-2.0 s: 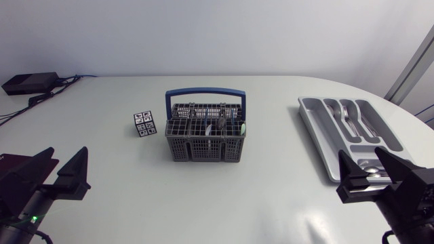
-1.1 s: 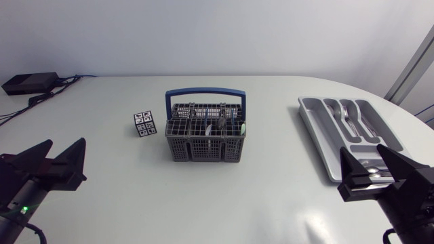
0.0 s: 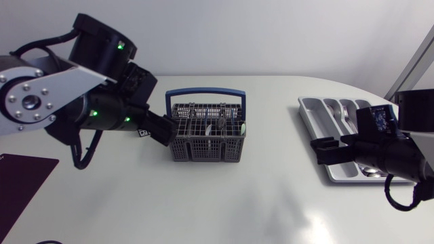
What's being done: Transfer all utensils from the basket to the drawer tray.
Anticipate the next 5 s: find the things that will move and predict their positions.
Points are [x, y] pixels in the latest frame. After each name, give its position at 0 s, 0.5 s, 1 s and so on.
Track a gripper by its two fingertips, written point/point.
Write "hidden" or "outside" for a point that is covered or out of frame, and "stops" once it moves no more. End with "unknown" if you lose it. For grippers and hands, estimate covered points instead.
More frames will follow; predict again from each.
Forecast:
white plastic spoon: [209, 140] hidden hidden [208, 140] [207, 139] [206, 138] [206, 125] [212, 115] [238, 150] [244, 155] [248, 159]
robot's left gripper: [147, 111]/[176, 128] [190, 115]/[215, 136] [200, 114]/[217, 129] [204, 123]/[211, 128] [207, 125]/[208, 126] [207, 118]/[208, 119] [203, 106]/[203, 107] [212, 96]/[212, 97] [236, 134]/[237, 134] [243, 138]/[244, 138] [243, 140]/[244, 140]
robot's right gripper: [309, 144]/[341, 141] [292, 150]/[318, 142] [288, 153]/[314, 145] [286, 152]/[312, 143] [285, 152]/[311, 143] [283, 154]/[309, 144] [281, 154]/[306, 142] [277, 153]/[302, 136] [253, 162]/[274, 139] [238, 159]/[252, 142] [240, 155]/[242, 152]

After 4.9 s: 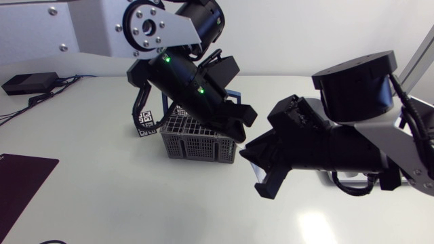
white plastic spoon: [248, 159] [246, 160] [278, 158] [336, 159] [378, 165] [384, 168] [383, 170] stops
robot's left gripper: [244, 140]/[245, 140] [241, 138]/[247, 140] [231, 109]/[255, 113] [225, 112]/[248, 117] [227, 120]/[249, 128] [229, 124]/[251, 133] [230, 122]/[252, 132] [235, 126]/[247, 132] [241, 129]/[243, 130] [241, 128]/[242, 129] [240, 108]/[241, 109]
robot's right gripper: [239, 156]/[243, 150] [238, 157]/[239, 156] [263, 161]/[264, 159] [327, 163]/[327, 162] [373, 164]/[373, 163] [386, 172]/[386, 170] [389, 173]/[389, 157] [362, 171]/[366, 151] [341, 173]/[346, 151] [326, 173]/[331, 150] [311, 172]/[318, 147]

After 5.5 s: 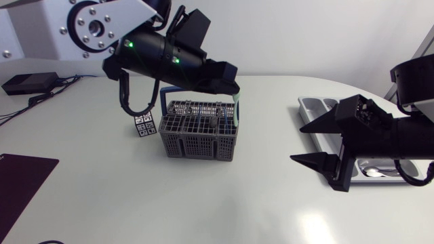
light green plastic spoon: [236, 107] [243, 140] [256, 157] [254, 163] [282, 162] [330, 156] [378, 151] [392, 155] [385, 167] [382, 171] [382, 171]
robot's left gripper: [240, 90]/[241, 90] [247, 124]/[247, 124] [260, 144]/[261, 145] [260, 147]/[261, 147] [248, 132]/[265, 142] [201, 93]/[219, 98] [183, 110]/[200, 118] [181, 114]/[198, 123] [186, 110]/[204, 122] [194, 108]/[212, 121] [196, 106]/[209, 115]
robot's right gripper: [289, 160]/[299, 132] [260, 168]/[268, 139] [250, 171]/[252, 156] [248, 167]/[248, 165] [254, 172]/[254, 172] [327, 145]/[327, 145] [380, 145]/[380, 145] [386, 159]/[388, 157] [377, 180]/[395, 159] [344, 166]/[363, 143] [328, 166]/[346, 142]

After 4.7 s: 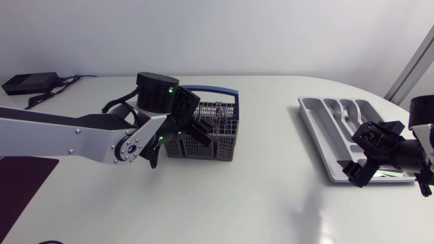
blue straw: [199, 127] [199, 127] [197, 123] [195, 120] [191, 91] [207, 98] [225, 122] [228, 126] [231, 130] [244, 133] [299, 129]
robot's left gripper: [194, 107]/[212, 120] [200, 106]/[208, 112] [204, 107]/[205, 107] [200, 92]/[200, 92] [199, 69]/[199, 69] [208, 63]/[208, 63] [229, 89]/[229, 89] [231, 90]/[231, 90] [232, 91]/[232, 91] [224, 69]/[241, 66] [208, 74]/[226, 74]
robot's right gripper: [336, 165]/[355, 141] [326, 167]/[344, 143] [320, 168]/[337, 143] [314, 170]/[330, 145] [313, 168]/[331, 142] [286, 156]/[303, 128] [241, 153]/[255, 130] [230, 152]/[237, 141] [230, 148]/[231, 146] [251, 160]/[251, 159] [321, 140]/[321, 140]

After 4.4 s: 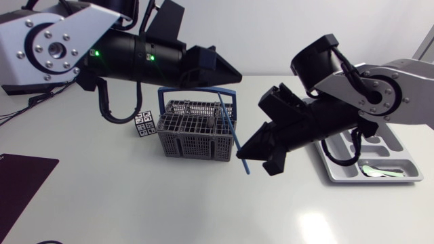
blue straw: [233, 134] [288, 130] [343, 126] hidden [321, 140] stops
robot's left gripper: [228, 78]/[244, 76] [209, 68]/[228, 66] [213, 97]/[231, 102] [213, 105]/[231, 115] [217, 106]/[233, 117] [226, 111]/[232, 115] [229, 112]/[230, 113] [225, 104]/[227, 105] [220, 110]/[230, 117] [224, 108]/[235, 115] [229, 105]/[233, 107]
robot's right gripper: [239, 158]/[239, 157] [311, 144]/[311, 143] [339, 142]/[339, 142] [331, 147]/[340, 147] [323, 144]/[340, 142] [318, 144]/[336, 141] [316, 144]/[334, 141] [313, 146]/[330, 142] stops

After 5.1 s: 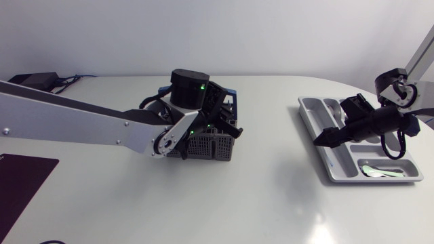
blue straw: hidden hidden hidden hidden hidden [222, 95] [231, 114] [236, 122] [239, 124] [252, 131] [282, 138]
robot's left gripper: [229, 104]/[232, 106] [223, 101]/[232, 107] [227, 104]/[230, 106] [229, 102]/[230, 102] [225, 78]/[225, 78] [225, 66]/[225, 66] [233, 85]/[233, 85] [239, 90]/[239, 90] [238, 89]/[242, 89] [215, 68]/[238, 64] [192, 83]/[216, 88]
robot's right gripper: [312, 145]/[330, 141] [310, 147]/[327, 142] [309, 147]/[327, 142] [309, 150]/[326, 145] [305, 146]/[323, 139] [283, 133]/[301, 119] [240, 144]/[253, 124] [234, 142]/[242, 132] [235, 139]/[236, 138] [268, 137]/[268, 137] [330, 140]/[330, 140]

